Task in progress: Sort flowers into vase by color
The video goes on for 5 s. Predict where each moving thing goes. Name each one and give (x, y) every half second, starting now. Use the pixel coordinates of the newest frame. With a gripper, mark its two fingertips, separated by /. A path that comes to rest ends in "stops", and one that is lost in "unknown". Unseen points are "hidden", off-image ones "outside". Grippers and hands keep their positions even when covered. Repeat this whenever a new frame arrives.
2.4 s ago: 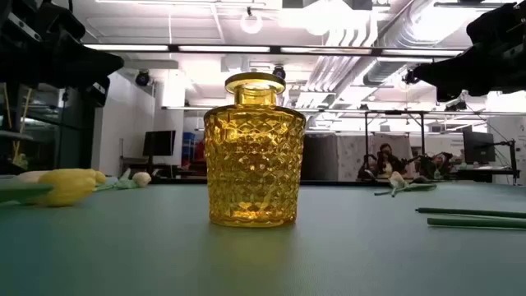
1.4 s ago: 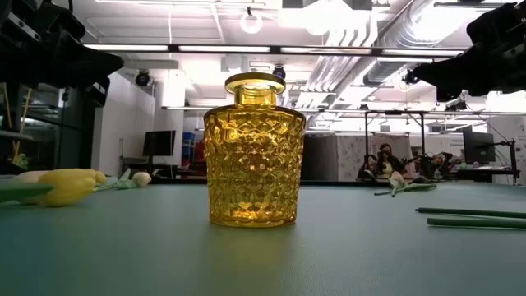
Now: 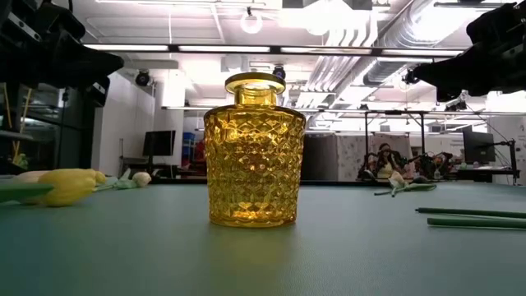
robot's right gripper: (414, 73)/(414, 73) (414, 73)/(414, 73) (415, 73)/(415, 73) (414, 73)/(414, 73) (414, 73)/(414, 73) (414, 73)/(414, 73) (415, 73)/(415, 73) (415, 73)/(415, 73) (415, 73)/(415, 73) (424, 11)/(424, 11) (390, 53)/(390, 53)

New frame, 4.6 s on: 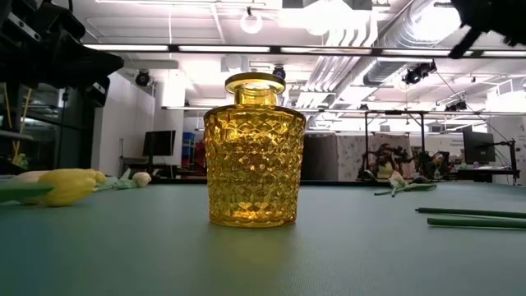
pale pink tulip: (393, 184) (393, 184) (393, 184) (393, 184) (392, 184) (390, 182) (380, 174) (321, 85) (278, 52) (271, 52) (265, 56)
tulip with thin green stem: (414, 187) (414, 187) (414, 187) (414, 187) (414, 187) (413, 187) (429, 188) (440, 189) stops
robot's right gripper: outside (387, 74)/(387, 74) (386, 158)/(400, 161) (374, 175)/(393, 177) (383, 185)/(402, 185) (381, 193)/(399, 193) (383, 189)/(384, 189) (309, 84)/(309, 84) (270, 48)/(270, 48) (267, 58)/(267, 58) (265, 59)/(265, 59)

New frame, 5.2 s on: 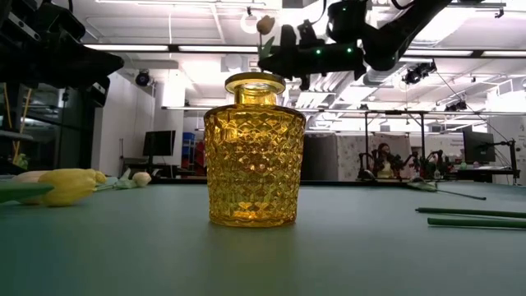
pale pink tulip: (263, 58) (262, 77) (266, 86) (268, 89) stops
robot's left gripper: (123, 65)/(123, 65) (123, 65)/(123, 65) (123, 65)/(123, 65) (123, 65)/(123, 65) (123, 65)/(123, 65) (123, 65)/(123, 65) (123, 60)/(123, 60) (149, 48)/(149, 46) (127, 136)/(142, 127) (108, 175)/(127, 175) (114, 189)/(131, 191)
robot's right gripper: (260, 65)/(260, 65) (257, 78)/(261, 83) (279, 99)/(290, 112) (344, 108)/(351, 127) (391, 112)/(387, 139) (431, 147)/(422, 151) (426, 126)/(444, 150) (394, 102)/(412, 129) (387, 108)/(406, 131) stops

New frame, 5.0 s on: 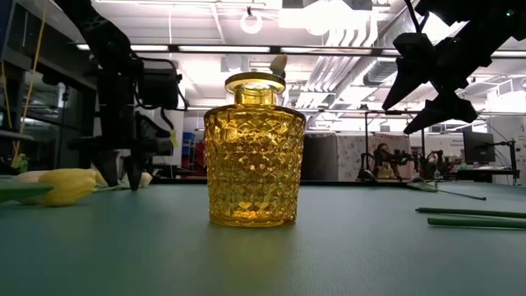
pale pink tulip: (125, 181) (164, 134) (211, 20) (237, 34) (255, 46) (258, 64) (260, 86) stops
robot's left gripper: (114, 189)/(131, 191) (163, 146)/(163, 146) (220, 31)/(220, 31) (252, 45)/(252, 45) (259, 52)/(259, 52) (261, 67)/(262, 66) (240, 84)/(248, 77) (185, 91)/(191, 76) outside/(8, 91) outside outside
robot's right gripper: (385, 109)/(404, 131) (385, 109)/(404, 132) (379, 104)/(398, 127) (374, 101)/(393, 124) (374, 101)/(393, 124) (374, 101)/(393, 124) (372, 98)/(390, 121) stops

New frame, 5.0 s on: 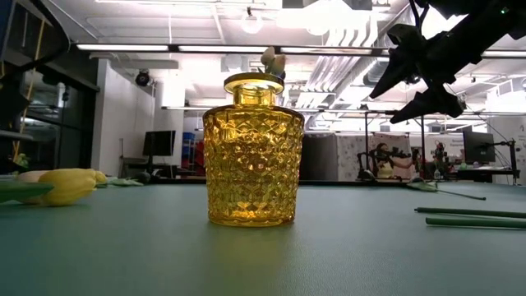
pale pink tulip: (26, 183) (61, 139) (95, 96) (205, 32) (255, 44) (252, 53) (249, 62) (246, 71) (236, 81) (233, 83) (230, 84)
yellow tulip: (49, 188) (55, 189) (62, 190) stops
robot's left gripper: outside outside (104, 97)/(104, 96) (230, 17)/(230, 17) (258, 51)/(258, 51) (254, 56)/(254, 56) (254, 65)/(255, 64) (249, 80)/(257, 71) (227, 93)/(237, 84) (215, 92)/(224, 83) (186, 51)/(199, 45)
robot's right gripper: (372, 97)/(390, 121) (372, 97)/(390, 121) (372, 97)/(390, 121) (366, 90)/(384, 115) (365, 89)/(382, 113) (365, 90)/(383, 114) (365, 90)/(382, 114) (361, 84)/(378, 109) stops

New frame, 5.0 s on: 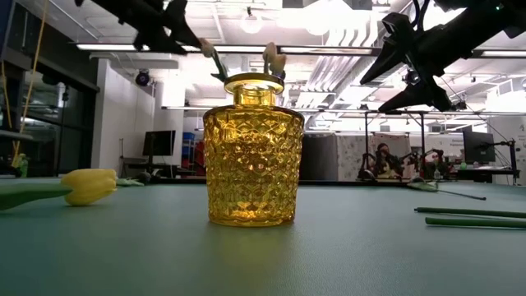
yellow tulip: (62, 190) (62, 190) (62, 190) (62, 190) (62, 190) (62, 190) (62, 190) (67, 181) (95, 138) (123, 94) (140, 68)
robot's left gripper: (186, 51)/(199, 45) (191, 38)/(191, 38) (209, 40)/(209, 40) (221, 36)/(221, 36) outside (191, 3)/(191, 1) (22, 10)/outside outside outside (34, 175)/(33, 175) outside
robot's right gripper: (361, 84)/(378, 109) (361, 84)/(378, 109) (361, 84)/(378, 109) (361, 84)/(378, 109) (356, 74)/(371, 100) (354, 70)/(368, 96) (356, 62)/(366, 92) (349, 26)/(353, 63) outside/(352, 37) outside/(352, 36) outside/(347, 7)

